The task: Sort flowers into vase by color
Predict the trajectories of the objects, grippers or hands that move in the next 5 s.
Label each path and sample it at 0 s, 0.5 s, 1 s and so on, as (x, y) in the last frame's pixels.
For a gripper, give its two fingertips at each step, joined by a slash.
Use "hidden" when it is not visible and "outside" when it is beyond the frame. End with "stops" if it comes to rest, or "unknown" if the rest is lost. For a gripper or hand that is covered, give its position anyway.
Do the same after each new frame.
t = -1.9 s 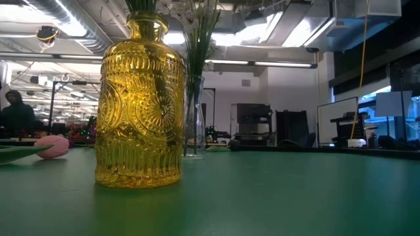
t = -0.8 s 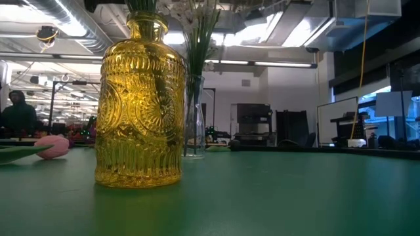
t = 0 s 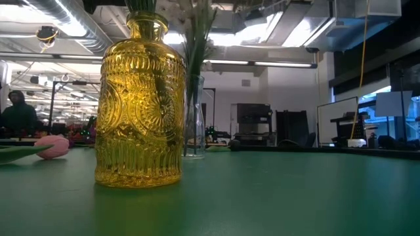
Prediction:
clear glass vase: (191, 117) (191, 117) (191, 117) (191, 117) (192, 117) (198, 117) stops
flower with broad green leaves: (205, 26) (229, 33) (217, 34) (200, 38) (201, 47) (207, 60) (210, 65) stops
robot's left gripper: (132, 3)/outside (130, 7)/outside (130, 7)/outside (130, 7)/outside (130, 7)/outside (130, 7)/outside (130, 7)/outside outside (126, 29)/(132, 25) (139, 80)/(145, 79) (164, 112)/(168, 110)
robot's right gripper: outside outside outside outside (206, 1)/(205, 1) (209, 21)/(207, 23) (224, 9)/(219, 23) outside outside/(264, 8) (261, 39)/(268, 45) (269, 64)/(277, 69)

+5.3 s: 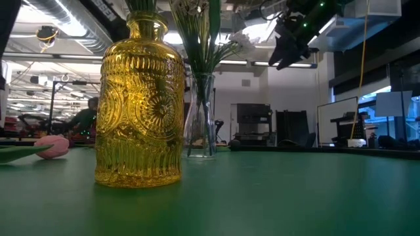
dark purple tulip: (206, 147) (206, 147) (206, 147) (208, 146) (202, 107) hidden hidden hidden hidden hidden hidden
robot's left gripper: (175, 128)/(178, 127) (181, 134)/(183, 135) (176, 148)/(178, 149) (175, 149)/(175, 149) (165, 109)/(165, 109) (147, 45)/(147, 45) outside outside outside outside outside
robot's right gripper: (268, 64)/(276, 69) (267, 62)/(274, 68) (266, 61)/(274, 68) (266, 60)/(273, 68) (265, 59)/(272, 67) (259, 49)/(265, 60) outside outside outside outside outside

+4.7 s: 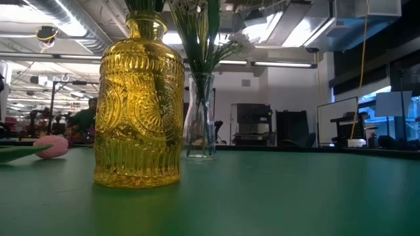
dark purple tulip: hidden hidden hidden hidden hidden (151, 16) (151, 26) (150, 41) (148, 57) (146, 67) (146, 67)
robot's left gripper: outside outside outside outside (135, 16)/(134, 4) (134, 34)/(133, 23) (134, 34)/(133, 23) (134, 34)/(133, 23) (134, 35)/(133, 23) (134, 34)/(133, 23) (130, 20)/(129, 7)

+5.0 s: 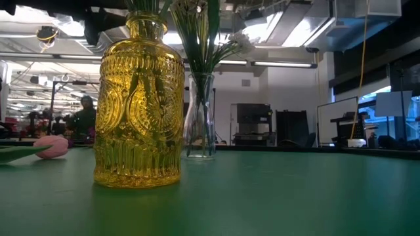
pink tulip: (31, 150) (31, 150) (31, 150) (31, 150) (31, 150) (31, 150) (31, 150) (33, 150) (45, 150) (58, 49) hidden
robot's left gripper: (130, 20)/(129, 7) (124, 43)/(124, 33) (92, 81)/(93, 69) (32, 91)/(34, 79) outside outside outside outside outside (40, 55)/(40, 55) outside

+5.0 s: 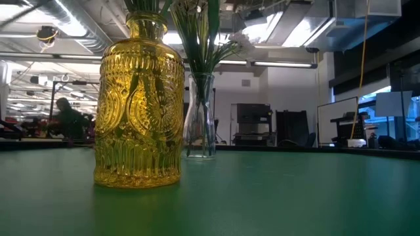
pink tulip: hidden hidden hidden hidden hidden hidden hidden hidden (275, 22) (245, 29) (219, 29)
robot's left gripper: outside outside outside outside outside outside outside outside outside (118, 4)/outside (119, 4)/outside

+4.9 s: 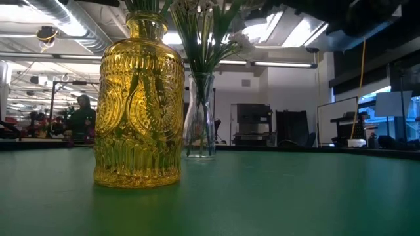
pink tulip: (220, 26) (216, 39) (213, 51) (210, 61) (209, 69) stops
robot's left gripper: (119, 4)/outside (119, 5)/outside (119, 5)/outside (119, 5)/outside outside (113, 36)/(119, 31) (120, 87)/(124, 88) (125, 122)/(128, 124) (132, 136)/(133, 139) (138, 130)/(138, 133) (131, 142)/(131, 145)
robot's right gripper: outside outside (208, 10)/(208, 11) (203, 5)/(202, 18) outside/(210, 4) outside outside outside/(278, 5) outside (261, 3)/(264, 14) (259, 3)/(262, 15)

